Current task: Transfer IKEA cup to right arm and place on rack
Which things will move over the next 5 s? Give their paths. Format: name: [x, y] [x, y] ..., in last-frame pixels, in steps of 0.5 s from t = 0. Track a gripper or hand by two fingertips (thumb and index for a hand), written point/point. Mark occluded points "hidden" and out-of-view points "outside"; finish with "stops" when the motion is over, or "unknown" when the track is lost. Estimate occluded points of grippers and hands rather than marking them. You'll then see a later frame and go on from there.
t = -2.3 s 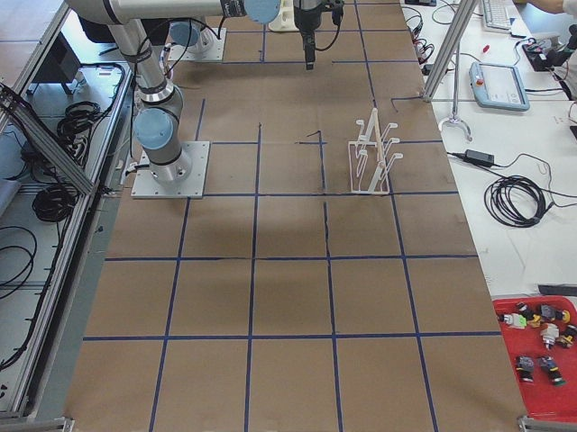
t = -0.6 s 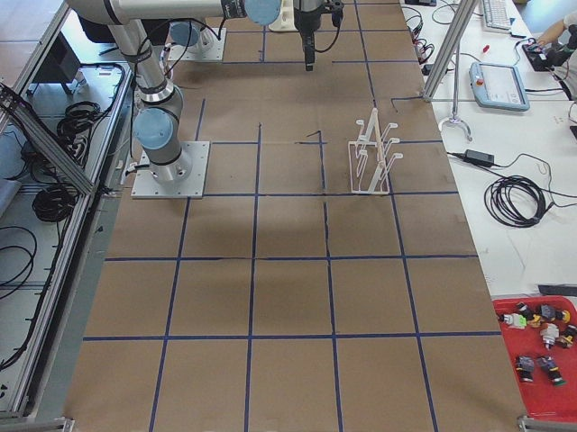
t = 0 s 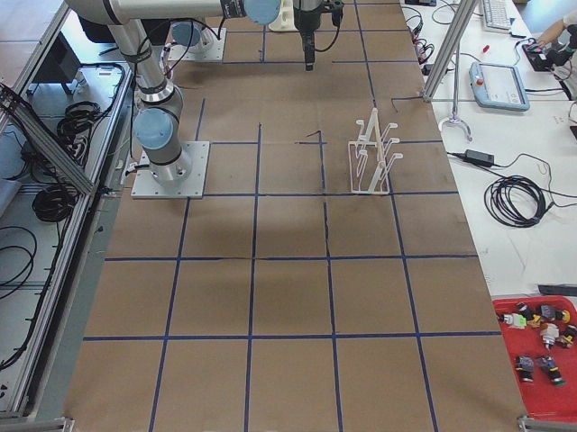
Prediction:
robot's left gripper: outside outside outside outside [298, 1]/[297, 11] [302, 9]/[302, 20] [306, 14]/[306, 25] [306, 17]/[306, 24] [306, 19]/[306, 19] [302, 10]/[302, 10] outside
robot's right gripper: [308, 51]/[309, 70] [308, 50]/[310, 69] [307, 51]/[308, 69] [307, 53]/[309, 71] [308, 55]/[310, 73] [316, 56]/[318, 74] [343, 43]/[342, 65] [340, 29]/[336, 54] [344, 20]/[341, 48] [336, 21]/[331, 49] [328, 8]/[323, 36]

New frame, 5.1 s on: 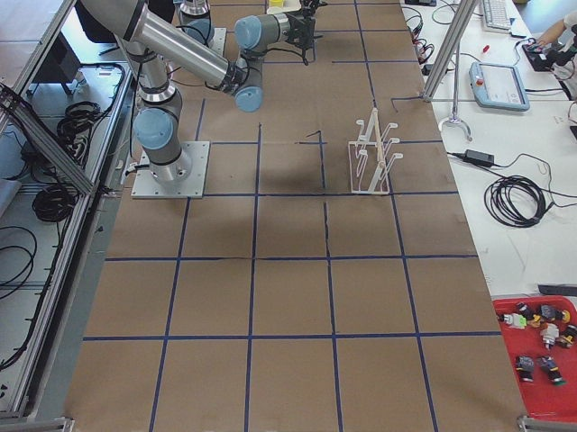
light blue cup: hidden hidden [348, 1] [344, 10] [338, 22] [332, 25] stops
operator's hand: [543, 46]/[536, 45] [543, 46]/[536, 45] [543, 46]/[536, 45] [543, 46]/[536, 45] [543, 46]/[536, 45] [543, 46]/[536, 45] [547, 39]/[541, 37] [560, 20]/[554, 17] [559, 20]/[553, 18] [553, 33]/[547, 30] [544, 51]/[538, 48]
robot's left gripper: outside outside outside [341, 8]/[340, 8] [330, 22]/[329, 23] [319, 27]/[319, 28] stops
robot's right gripper: [326, 7]/[322, 35] [322, 7]/[318, 35] [322, 6]/[318, 34] [322, 8]/[318, 36] [322, 13]/[317, 40] [323, 14]/[318, 41] [327, 24]/[316, 47] [327, 24]/[314, 46] [332, 21]/[318, 43] [340, 21]/[326, 42] [343, 21]/[329, 42]

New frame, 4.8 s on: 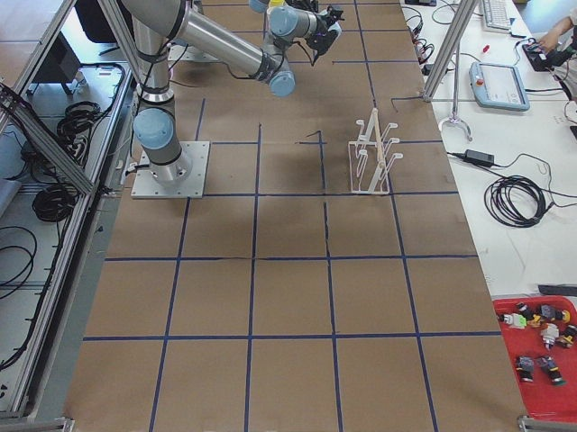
light blue cup: [331, 25] [331, 25] [331, 24] [331, 23] [330, 22] [337, 27] [352, 39] [368, 52] [385, 67] [402, 87] [401, 98]
robot's left gripper: [320, 25]/[320, 26] [320, 25]/[320, 25] [320, 25]/[320, 25] [320, 25]/[320, 25] [326, 20]/[314, 22] [330, 5]/[316, 8] outside outside/[337, 5] outside outside outside
robot's right gripper: [343, 21]/[328, 41] [343, 22]/[329, 41] [342, 23]/[331, 39] [341, 22]/[331, 37] [341, 22]/[330, 37] [343, 21]/[332, 36] [353, 21]/[344, 38] [375, 41]/[369, 61] [394, 58]/[392, 77] [413, 79]/[416, 95] [415, 97]/[418, 112]

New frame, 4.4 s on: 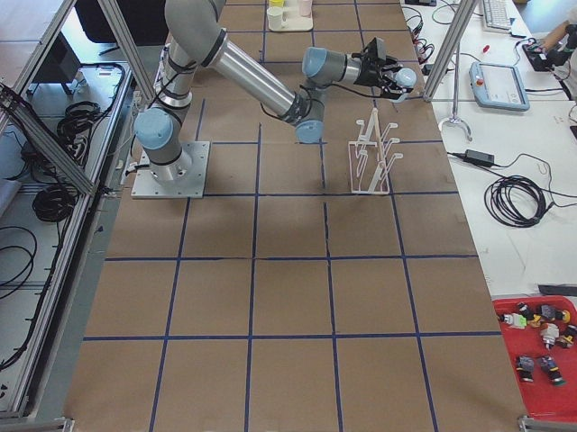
light blue cup: [402, 85] [401, 96] [400, 107] [399, 117] [395, 124] [391, 131] [389, 136] stops
robot's left gripper: outside outside outside outside [271, 2]/[272, 12] [274, 12]/[274, 21] [274, 17]/[274, 26] [274, 20]/[274, 23] [276, 16]/[276, 16] outside outside
robot's right gripper: [411, 74]/[413, 90] [415, 95]/[418, 110] [412, 103]/[415, 118] [408, 107]/[411, 121] [406, 100]/[410, 120] [408, 76]/[413, 96] [398, 40]/[404, 61] [370, 21]/[373, 48] [350, 11]/[349, 42] [348, 11]/[342, 40] [349, 12]/[342, 40]

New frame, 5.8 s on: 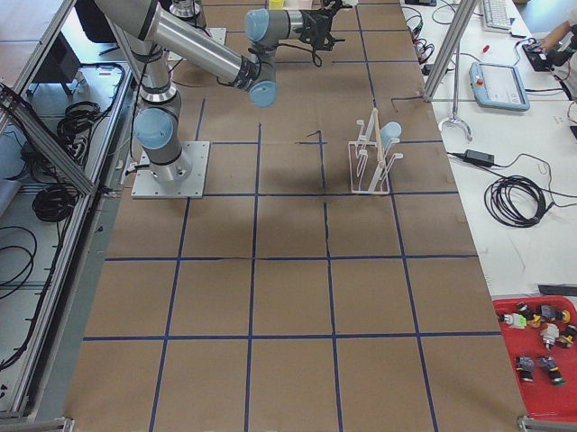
cream white cup: [350, 0] [347, 9] [344, 17] [341, 26] stops
robot's left gripper: outside [345, 5]/[345, 5] [340, 22]/[339, 22] [335, 31]/[334, 31] [333, 31]/[332, 31] [331, 32]/[330, 32] [330, 32]/[330, 32] [330, 32]/[330, 32] [330, 31]/[330, 32] [331, 30]/[330, 31] [336, 26]/[327, 28]
robot's right gripper: [351, 10]/[345, 39] [344, 22]/[336, 48] [340, 24]/[331, 49] [334, 22]/[324, 46] [336, 25]/[324, 48] [343, 24]/[330, 47] [349, 23]/[337, 45] [351, 23]/[338, 45] [351, 23]/[340, 43] stops

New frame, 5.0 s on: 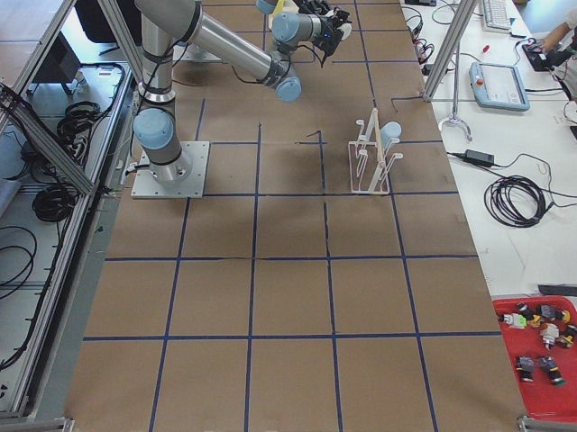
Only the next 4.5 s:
cream white cup: [340, 28] [347, 27] [358, 31] [378, 48] [391, 77] [403, 102] [414, 127] [410, 140] [402, 150] [394, 159]
robot's left gripper: [335, 26]/[327, 28] [336, 16]/[323, 18] [330, 1]/[325, 1] outside/[323, 0] outside outside outside outside outside outside
robot's right gripper: [350, 23]/[342, 39] [352, 22]/[343, 38] [370, 23]/[362, 40] [389, 41]/[384, 61] [403, 73]/[400, 92] [418, 99]/[419, 114] [428, 119]/[430, 134] [424, 130]/[426, 145] [414, 137]/[416, 152] [412, 138]/[414, 157]

